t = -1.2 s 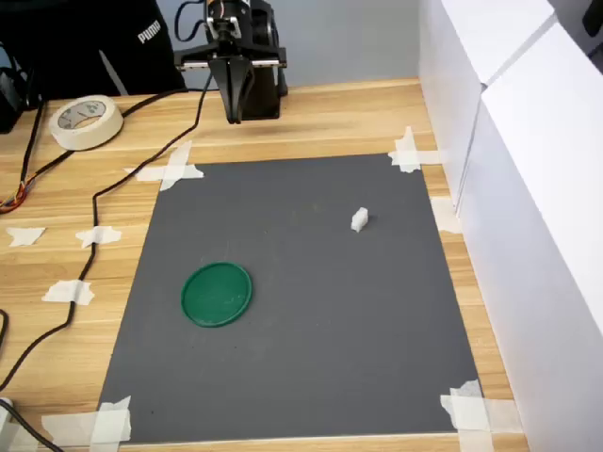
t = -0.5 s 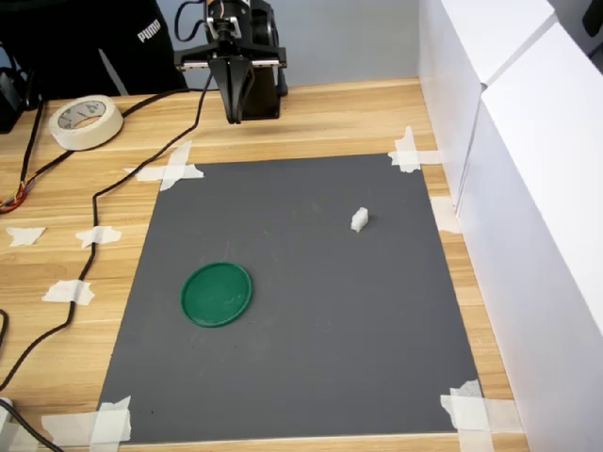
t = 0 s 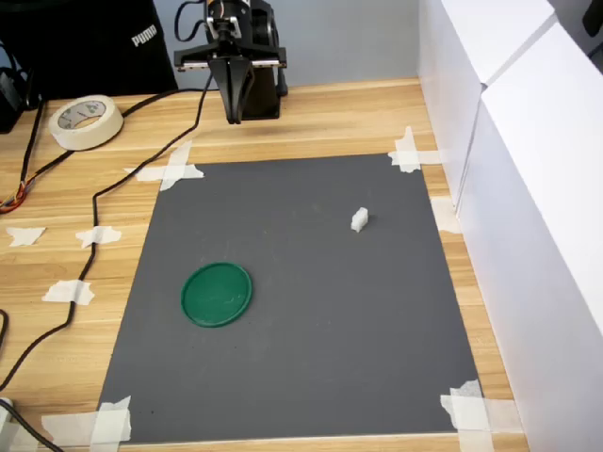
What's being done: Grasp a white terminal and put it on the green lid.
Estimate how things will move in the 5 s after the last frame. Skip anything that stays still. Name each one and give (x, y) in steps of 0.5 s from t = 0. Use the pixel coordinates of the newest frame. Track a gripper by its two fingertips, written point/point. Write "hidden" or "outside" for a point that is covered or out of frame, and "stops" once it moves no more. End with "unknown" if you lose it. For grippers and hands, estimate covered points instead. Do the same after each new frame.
white terminal: (360, 219) (360, 219) (360, 219) (360, 219) (360, 219) (360, 219) (360, 219) (360, 219) (360, 219) (352, 218) (343, 215)
black robot gripper: (231, 122)/(238, 122) (222, 122)/(231, 122) (225, 125)/(233, 124) (265, 133)/(273, 129) (332, 125)/(342, 116) (336, 162)/(359, 132) (340, 193)/(362, 163) (345, 220)/(366, 191) (353, 234)/(372, 205) (346, 235)/(364, 209) (337, 231)/(352, 211)

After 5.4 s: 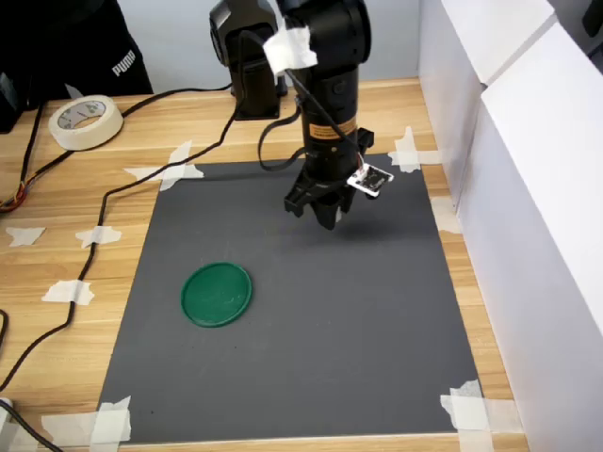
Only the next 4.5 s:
white terminal: (335, 214) (258, 222) (210, 249) (202, 274) (207, 286) stops
black robot gripper: (329, 229)/(343, 212) (249, 237)/(272, 221) (201, 262)/(226, 247) (192, 287)/(218, 272) (197, 297)/(226, 279) (199, 273)/(222, 260) (204, 229)/(218, 223) (211, 144)/(220, 142) (199, 110)/(206, 110) (221, 115)/(228, 115)

